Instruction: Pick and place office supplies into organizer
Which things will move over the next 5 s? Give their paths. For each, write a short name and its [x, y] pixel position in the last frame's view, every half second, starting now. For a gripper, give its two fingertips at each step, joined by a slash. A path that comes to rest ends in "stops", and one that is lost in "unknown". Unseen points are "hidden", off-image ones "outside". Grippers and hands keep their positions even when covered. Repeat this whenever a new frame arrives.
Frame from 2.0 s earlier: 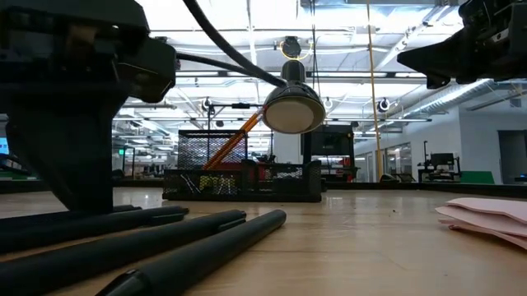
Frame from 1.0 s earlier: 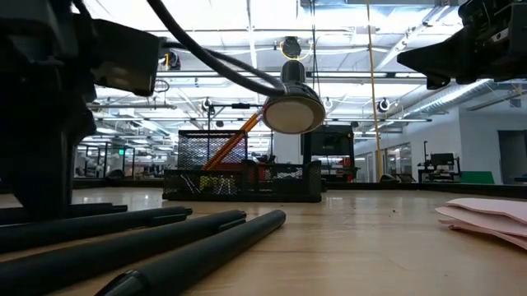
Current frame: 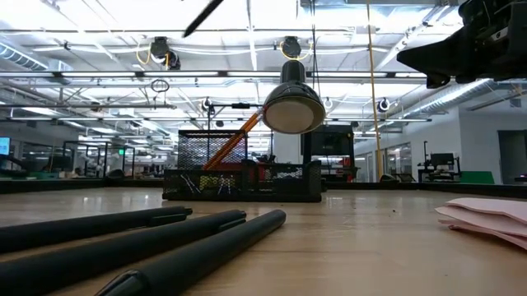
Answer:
black pen: [212, 5] [242, 47] [226, 96] [224, 120] [223, 144] [222, 152] stops
robot's left gripper: outside [255, 28]/[256, 27] [241, 78]/[241, 76] [246, 120]/[246, 119] [248, 131]/[248, 130] [248, 130]/[250, 127] [223, 69]/[227, 64] [174, 86]/[174, 71] [167, 129]/[166, 112] [144, 186]/[153, 180] [146, 211]/[153, 211]

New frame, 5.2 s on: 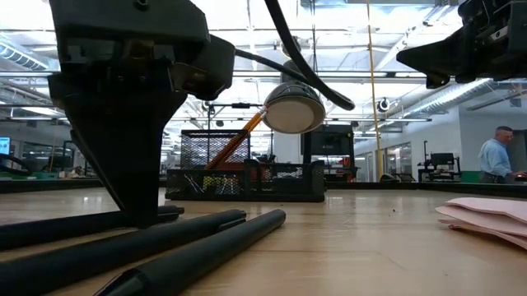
black pen: [86, 224] [89, 220] [83, 198] [148, 70] [205, 40] [235, 75] [234, 111] [227, 136] [226, 141] [220, 149] [219, 150]
robot's left gripper: [140, 229]/[146, 231] [102, 243]/[100, 246] [147, 216]/[146, 217] [192, 39]/[192, 38] [223, 21]/[223, 20] [251, 61]/[251, 60] [254, 109]/[255, 109] [245, 126]/[245, 125] [244, 127]/[245, 126] [243, 128]/[245, 126] [240, 100]/[241, 96]

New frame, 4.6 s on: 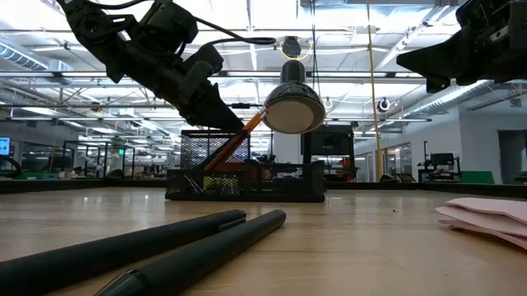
black pen: [115, 250] [115, 250] [115, 250] [115, 250] [175, 257] [260, 263] [273, 262] [273, 262] [273, 262] [273, 262] [229, 263]
black pen: [198, 257] [198, 257] [198, 257] [198, 257] [265, 260] [425, 249] [482, 234] stops
robot's left gripper: [243, 128]/[245, 126] [234, 84]/[236, 79] [215, 68]/[217, 54] [187, 179]/[185, 177] [180, 191]/[184, 188] [179, 238]/[182, 243] [167, 224]/[165, 230] [121, 172]/[118, 176] [257, 102]/[256, 75] [364, 31]/[364, 28] [298, 251]/[298, 251]
robot's right gripper: [402, 81]/[402, 81] [402, 81]/[402, 81] [402, 87]/[402, 87] [402, 90]/[402, 90] [402, 91]/[402, 91] [402, 90]/[402, 90] [402, 90]/[402, 90] [402, 90]/[402, 90] [402, 89]/[401, 89] [399, 93]/[399, 93] [399, 93]/[399, 93]

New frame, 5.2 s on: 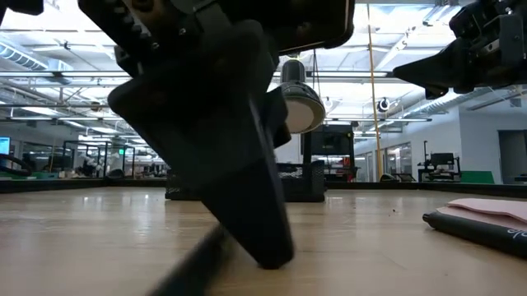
black pen: [200, 264] [171, 263] [125, 249] [82, 238] [67, 233] [62, 230] [62, 230] [62, 230] [62, 230] [90, 180] [138, 96]
robot's left gripper: [242, 281]/[241, 281] [235, 288]/[233, 288] outside outside outside outside [184, 115]/[183, 106] [159, 149]/[131, 117] [69, 260]/outside outside [197, 138]/[195, 139]

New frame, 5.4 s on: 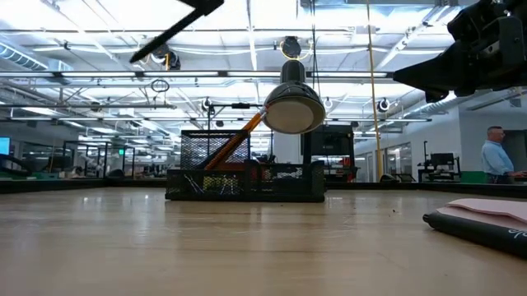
black pen: [176, 29] [209, 65] [223, 117] [222, 144] [221, 146] [221, 149] stops
robot's left gripper: [212, 9]/[212, 9] [232, 31]/[232, 30] [236, 92]/[236, 92] [235, 125]/[236, 125] [239, 121]/[241, 116] [221, 77]/[217, 69] [178, 78]/[178, 78] [172, 149]/[171, 149] [221, 152]/[221, 152] [236, 152]/[236, 152] [246, 126]/[246, 126]
robot's right gripper: [399, 97]/[399, 97] [399, 93]/[398, 93] [398, 90]/[398, 91] [398, 90]/[398, 90] [398, 90]/[398, 90] [399, 94]/[399, 94] [399, 92]/[399, 93] [399, 95]/[399, 95] [399, 95]/[399, 95] [397, 95]/[397, 95] [415, 54]/[414, 54]

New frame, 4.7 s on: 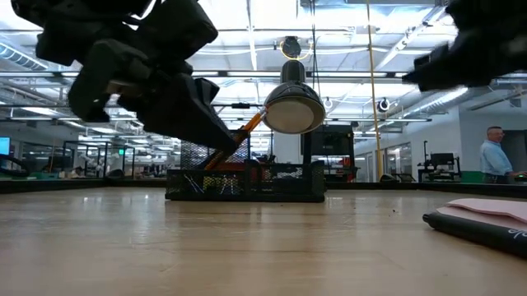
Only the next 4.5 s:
black pen: [484, 233] [484, 233] [484, 233] [484, 233] [453, 254] [295, 237] [193, 223] [150, 216] stops
robot's left gripper: [238, 145]/[238, 145] [249, 121]/[249, 121] [268, 99]/[267, 99] [255, 62]/[254, 62] [246, 64]/[245, 63] [237, 71]/[236, 70] [199, 101]/[198, 101] [198, 112]/[198, 112] [152, 181]/[152, 181] [225, 153]/[229, 152]
robot's right gripper: [403, 82]/[402, 82] [426, 51]/[425, 52] [445, 38]/[444, 39] outside outside [316, 191]/[315, 191] [311, 91]/[311, 91] [375, 12]/[375, 12] [395, 49]/[395, 49] [388, 46]/[388, 46]

